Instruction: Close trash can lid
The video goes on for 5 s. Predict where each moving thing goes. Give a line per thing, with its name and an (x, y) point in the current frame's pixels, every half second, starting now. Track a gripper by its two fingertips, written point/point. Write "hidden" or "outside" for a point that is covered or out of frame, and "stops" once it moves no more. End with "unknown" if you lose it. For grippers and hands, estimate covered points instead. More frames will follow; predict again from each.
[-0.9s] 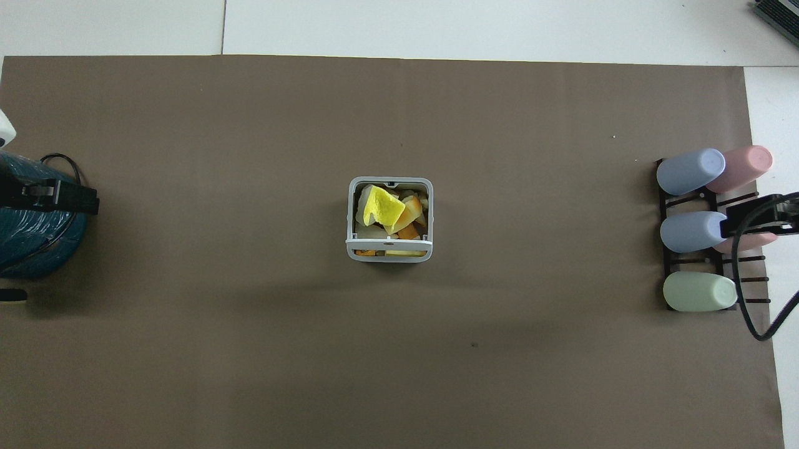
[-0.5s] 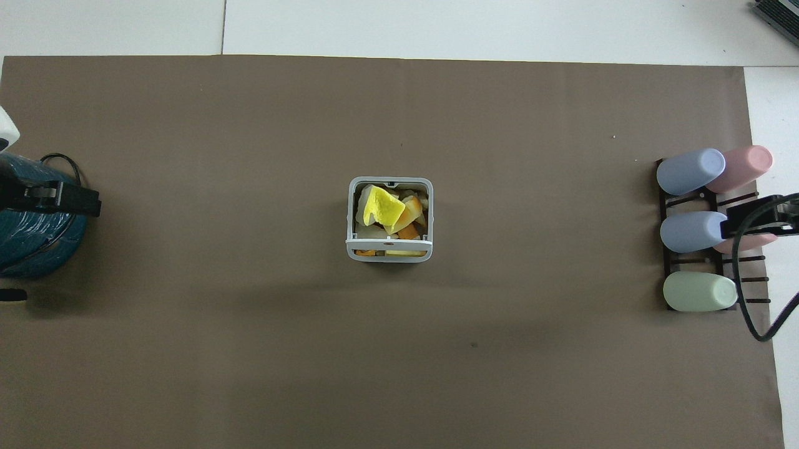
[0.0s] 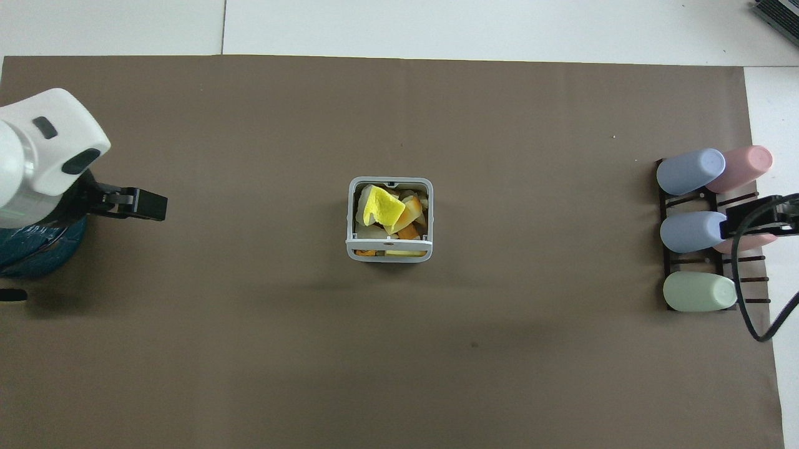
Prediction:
white trash can lid: (390, 246) (390, 246) (390, 246) (390, 236) (390, 222) stops
robot's left gripper: (160, 211)/(92, 206) (289, 244)/(234, 243) (330, 269)/(329, 269) (362, 241)/(361, 241) (364, 200)/(363, 200) (374, 198)/(374, 198) (387, 192)/(386, 192) (395, 187)/(395, 187) (326, 219)/(297, 225) (211, 217)/(151, 221) (115, 197)/(47, 200)

